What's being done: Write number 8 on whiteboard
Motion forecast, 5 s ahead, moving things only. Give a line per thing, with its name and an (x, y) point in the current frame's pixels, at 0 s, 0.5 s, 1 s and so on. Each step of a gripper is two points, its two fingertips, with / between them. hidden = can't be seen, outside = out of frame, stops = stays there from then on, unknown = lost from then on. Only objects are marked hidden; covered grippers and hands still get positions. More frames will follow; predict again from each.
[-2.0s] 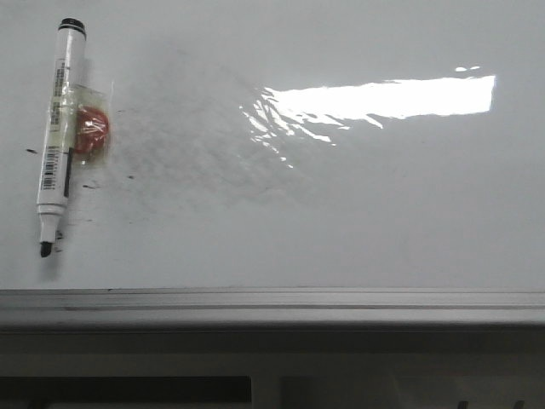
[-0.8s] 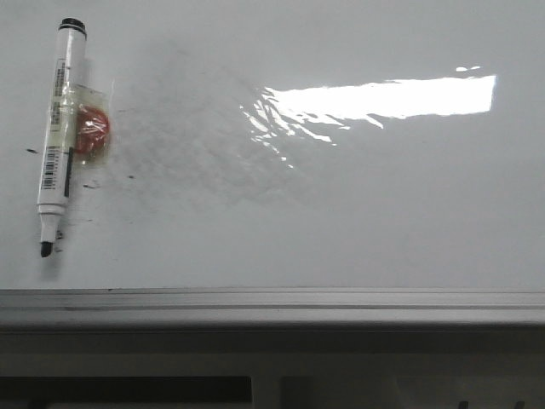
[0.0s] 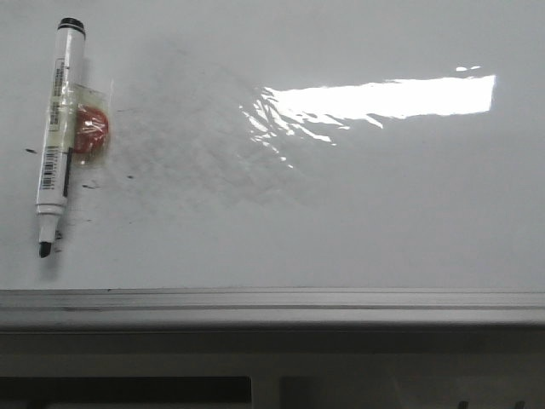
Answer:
white marker with taped red magnet: (62, 135) (62, 135) (62, 135) (62, 135) (62, 135) (75, 142) (108, 157) (148, 167) (173, 160) (202, 134) (249, 38)
left gripper: outside outside outside outside outside (83, 191)/(65, 183) (99, 222)/(81, 204) (122, 245)/(106, 217) (150, 236)/(136, 200) (173, 228)/(160, 187) outside
right gripper: outside outside outside outside outside outside outside (475, 122)/(495, 130) (320, 116)/(350, 119) (196, 111)/(234, 111) outside

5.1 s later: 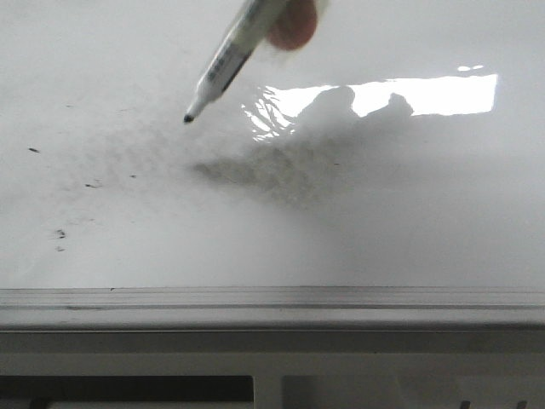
white marker with taped red magnet: (258, 19) (291, 22) (334, 50) (290, 14) (251, 28) (220, 79) (199, 121) (184, 120) (110, 126) (98, 134) (87, 142)
left gripper: outside outside outside outside (76, 104)/(49, 70) (124, 144)/(99, 108) (188, 198)/(167, 160) (176, 193)/(154, 164) (122, 171)/(99, 165) (113, 151)/(77, 162) (103, 131)/(56, 159)
right gripper: outside outside (349, 14)/(383, 15) outside outside outside (188, 74)/(242, 78) (179, 71)/(248, 76) (148, 65)/(263, 76) (176, 57)/(260, 66) (204, 49)/(256, 55)

